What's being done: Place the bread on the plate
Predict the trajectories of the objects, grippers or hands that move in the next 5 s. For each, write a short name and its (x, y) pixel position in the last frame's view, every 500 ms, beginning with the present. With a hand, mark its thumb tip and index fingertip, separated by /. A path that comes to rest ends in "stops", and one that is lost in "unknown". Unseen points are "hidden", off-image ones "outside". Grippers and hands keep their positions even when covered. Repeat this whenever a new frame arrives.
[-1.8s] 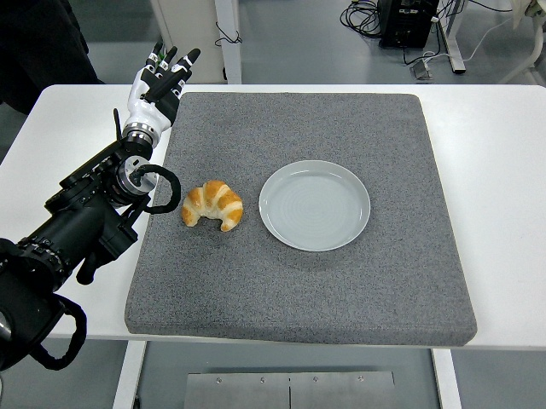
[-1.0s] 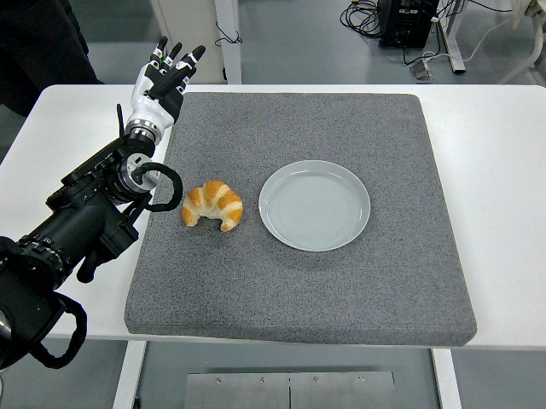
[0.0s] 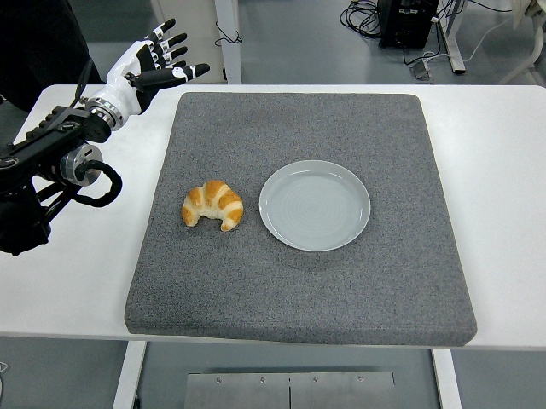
golden croissant: (213, 204) (213, 204) (213, 204) (213, 204) (213, 204) (213, 204) (213, 204) (213, 204) (213, 204) (213, 200) (208, 170)
white and black robot hand: (208, 67)/(173, 21) (211, 105)/(194, 29) (210, 159)/(217, 77) (189, 192)/(207, 114) (199, 214)/(222, 140) (213, 223)/(233, 151) (219, 223)/(236, 154) (220, 223)/(236, 162) (220, 223)/(239, 172) (219, 219)/(240, 179) (214, 188)/(233, 153)

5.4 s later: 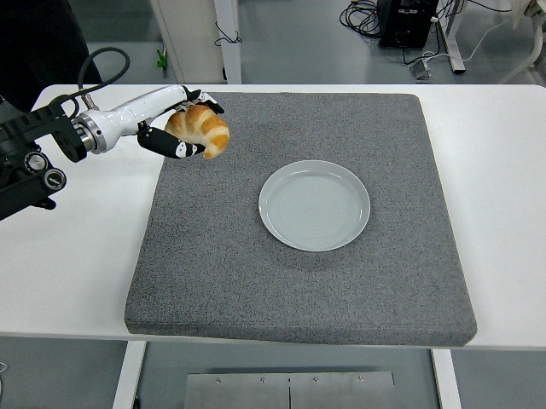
golden croissant: (198, 130) (211, 93) (260, 94) (312, 114) (328, 149) (324, 177) (320, 189) (319, 198) (319, 202) stops
white and black robot hand: (204, 148)/(223, 112) (217, 112)/(238, 72) (266, 115)/(290, 71) (315, 135)/(344, 92) (331, 168)/(360, 129) (326, 194)/(353, 159) (323, 205)/(349, 171) (322, 213)/(348, 180) (322, 218)/(347, 184) (320, 222)/(348, 177) (318, 218)/(347, 148)

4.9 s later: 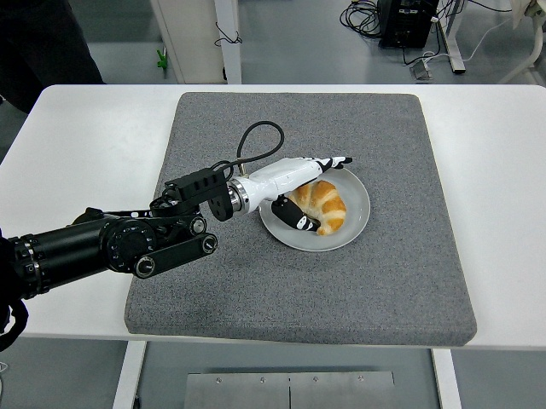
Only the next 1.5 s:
white and black robot hand: (318, 228)/(351, 159) (318, 182)/(334, 105) (296, 102)/(277, 34) (253, 57)/(209, 14)

